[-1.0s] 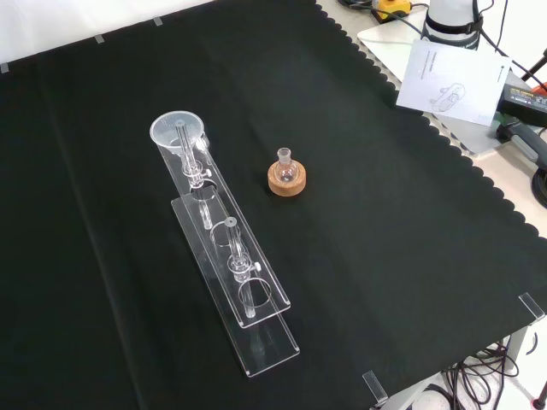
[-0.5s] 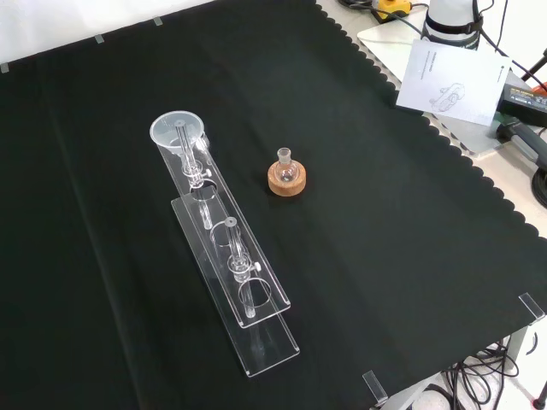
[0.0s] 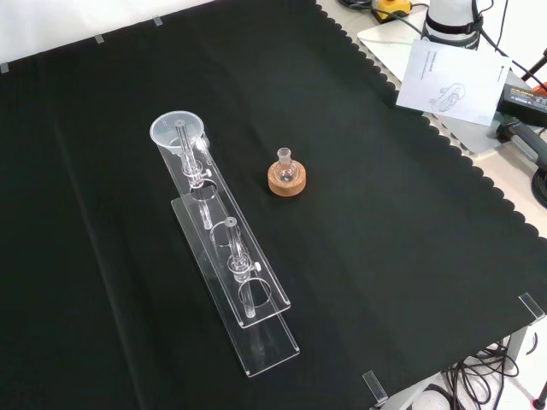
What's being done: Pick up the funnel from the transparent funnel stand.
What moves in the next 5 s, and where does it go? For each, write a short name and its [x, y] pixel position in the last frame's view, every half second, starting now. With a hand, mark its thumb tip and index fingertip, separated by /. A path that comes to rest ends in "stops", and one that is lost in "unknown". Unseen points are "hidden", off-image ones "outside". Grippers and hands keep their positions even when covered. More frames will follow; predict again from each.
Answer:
white and black robot hand: outside outside outside outside [227, 72]/[148, 63] [214, 100]/[134, 96] [212, 125]/[134, 127] [215, 135]/[136, 141] [215, 140]/[137, 148] [213, 141]/[138, 151] [213, 141]/[145, 151]

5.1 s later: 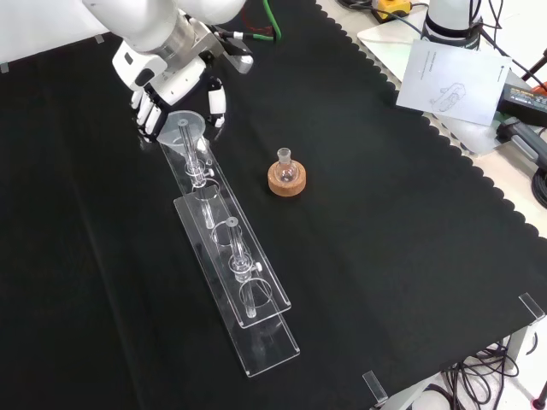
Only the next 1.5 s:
translucent plastic funnel: [180, 138] [182, 132] [190, 91] [213, 65]
white and black robot hand: [213, 141]/[147, 150] [216, 134]/[148, 141] [221, 100]/[151, 97] [244, 75]/[173, 67]

